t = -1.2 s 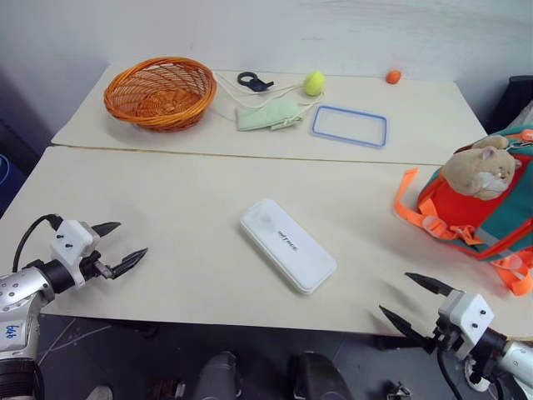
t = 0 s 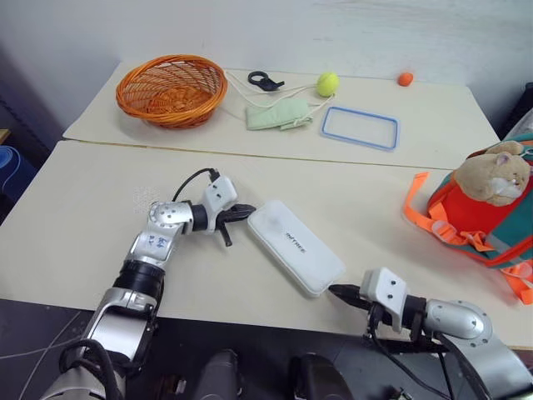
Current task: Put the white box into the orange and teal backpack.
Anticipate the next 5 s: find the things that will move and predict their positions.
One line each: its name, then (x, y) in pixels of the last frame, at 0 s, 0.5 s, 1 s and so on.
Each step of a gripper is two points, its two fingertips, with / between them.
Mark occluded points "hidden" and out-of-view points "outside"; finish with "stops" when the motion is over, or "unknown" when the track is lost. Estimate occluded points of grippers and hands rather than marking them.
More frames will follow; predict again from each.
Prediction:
white box: (297, 248) (302, 254) (306, 256) (302, 256) (295, 253) (279, 240) (255, 217) (243, 208) (232, 193) (199, 167) (183, 163)
orange and teal backpack: (498, 202) (498, 202) (498, 202) (498, 202) (498, 202) (498, 202) (498, 202) (497, 200) (473, 190) (400, 184) (341, 187)
beige plush hamster keychain: (492, 175) (491, 175) (492, 176) (494, 177) (497, 179) (498, 179) (495, 177) (482, 163) (428, 138) (332, 157) (274, 192)
left gripper: (256, 208)/(254, 212) (250, 243)/(249, 247) (228, 248)/(226, 251) (248, 243)/(241, 252) (269, 244)/(261, 253) (267, 236)/(262, 244) (241, 220)/(238, 228) (229, 218)/(226, 226) (220, 205)/(218, 214) (191, 180)/(191, 190) (176, 179)/(177, 188)
right gripper: (328, 289)/(330, 286) (353, 269)/(354, 266) (361, 262)/(362, 259) (354, 255)/(355, 252) (346, 254)/(347, 251) (361, 268)/(371, 256) (432, 287)/(458, 266) (473, 250)/(497, 242) (402, 187)/(416, 187) (330, 199)/(342, 196) (312, 236)/(322, 230)

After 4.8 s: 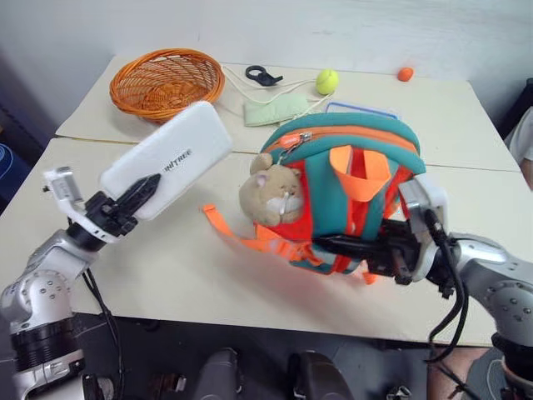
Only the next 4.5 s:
white box: (167, 161) (207, 166) hidden hidden hidden hidden hidden hidden hidden hidden
orange and teal backpack: (341, 188) (341, 185) (341, 186) (340, 186) (340, 185) (337, 184) (332, 182) (327, 181) (332, 182) (336, 183)
beige plush hamster keychain: (272, 193) (277, 191) (273, 192) (270, 194) (269, 193) (270, 193) (252, 165) (217, 145) (226, 174) (235, 203)
left gripper: (161, 175)/(163, 184) (199, 184)/(198, 193) (212, 187)/(213, 181) (225, 191)/(228, 169) (228, 198)/(229, 167) (263, 217)/(257, 168) (238, 169)/(233, 146) (197, 140)/(193, 132) (195, 191)/(184, 171) (192, 242)/(175, 209)
right gripper: (312, 240)/(322, 233) (312, 231)/(321, 225) (310, 231)/(319, 226) (307, 232)/(317, 226) (303, 230)/(313, 224) (302, 227)/(312, 221) (299, 226)/(309, 220) (301, 226)/(312, 219) (325, 236)/(340, 216) (348, 246)/(367, 214)

